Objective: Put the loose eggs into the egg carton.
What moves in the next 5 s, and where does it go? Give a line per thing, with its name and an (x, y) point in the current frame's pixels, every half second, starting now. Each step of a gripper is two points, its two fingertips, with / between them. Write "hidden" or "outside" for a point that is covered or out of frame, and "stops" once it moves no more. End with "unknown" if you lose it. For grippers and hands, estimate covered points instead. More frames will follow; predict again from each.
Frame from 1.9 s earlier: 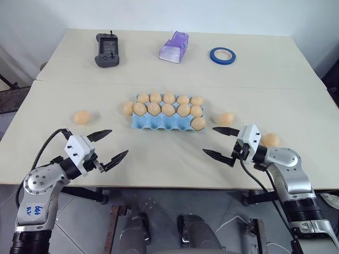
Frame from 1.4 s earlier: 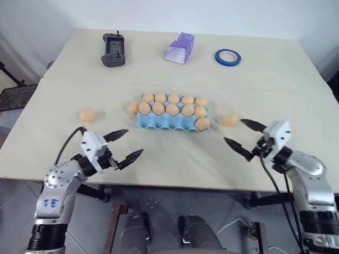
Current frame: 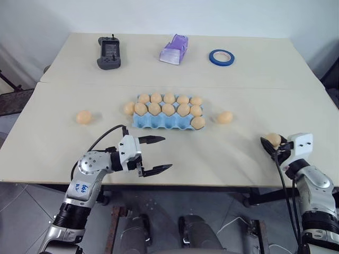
brown egg: (273, 140) (211, 120) (185, 118) (185, 123) (184, 123) (183, 123) (182, 122) hidden (180, 121) (182, 121) (188, 122)
brown egg: (225, 117) (226, 117) hidden hidden (225, 117) (226, 117) (226, 115) (165, 114) (166, 121) (168, 122) (173, 122)
left gripper: (166, 139)/(173, 165) (137, 138)/(149, 159) (123, 137)/(139, 156) (124, 135)/(139, 154) (129, 131)/(142, 151) (136, 131)/(148, 153) (138, 133)/(151, 155) (109, 138)/(127, 155) (108, 139)/(126, 156) (90, 137)/(111, 150) (89, 115)/(112, 124)
right gripper: (277, 134)/(261, 137) (214, 114)/(200, 122) (193, 107)/(179, 120) (217, 115)/(201, 132) (250, 116)/(229, 128) (242, 112)/(225, 120) (224, 106)/(212, 112) (158, 105)/(151, 118) (168, 106)/(155, 124) (195, 126)/(184, 147) (211, 127)/(198, 148)

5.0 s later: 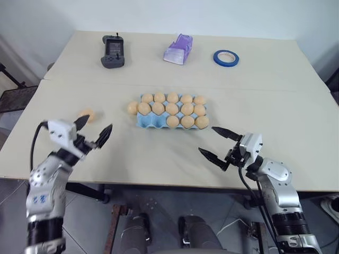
brown egg: (133, 108) (133, 108) (129, 105) (131, 105) (153, 114) (162, 119) stops
brown egg: (86, 116) (88, 115) (87, 115) (88, 115) (88, 115) (88, 114) (88, 115) (90, 114) (91, 114) (99, 114) (117, 114)
left gripper: (89, 115)/(112, 124) (114, 94)/(133, 101) (121, 97)/(138, 103) (124, 100)/(137, 104) (150, 108)/(161, 117) (160, 108)/(170, 120) (139, 107)/(152, 119) (105, 109)/(124, 117) (72, 111)/(95, 114) (88, 107)/(106, 109) (115, 107)/(127, 111)
right gripper: (211, 127)/(198, 148) (212, 125)/(198, 146) (213, 125)/(199, 146) (214, 125)/(200, 145) (215, 125)/(200, 145) (215, 125)/(200, 144) (211, 124)/(197, 145) (204, 123)/(192, 145) (197, 123)/(186, 146) (195, 124)/(185, 147) (198, 126)/(187, 149)

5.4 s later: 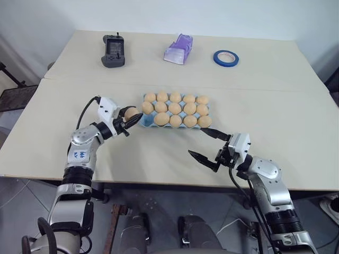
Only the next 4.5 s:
brown egg: (190, 121) (191, 121) (192, 122) (194, 120) (196, 118) stops
brown egg: (175, 121) (176, 121) (177, 121) (180, 119) (182, 117) stops
brown egg: (162, 119) (163, 119) (164, 119) (166, 116) (169, 114) stops
brown egg: (131, 114) (136, 116) (136, 119) (137, 110) (134, 112) (136, 109) (139, 104) (147, 99) (151, 105) (154, 112)
blue egg carton: (175, 111) (176, 111) (177, 111) (180, 109) (182, 108) stops
left gripper: (136, 107)/(143, 113) (133, 108)/(143, 118) (124, 111)/(139, 124) (130, 110)/(144, 121) (126, 105)/(142, 114) (129, 102)/(143, 109) (133, 100)/(146, 104) (141, 96)/(153, 101) (131, 108)/(142, 119) (120, 120)/(130, 138)
right gripper: (200, 129)/(188, 150) (201, 128)/(188, 150) (201, 128)/(188, 149) (201, 128)/(188, 150) (203, 128)/(189, 150) (204, 128)/(190, 150) (205, 128)/(191, 149) stops

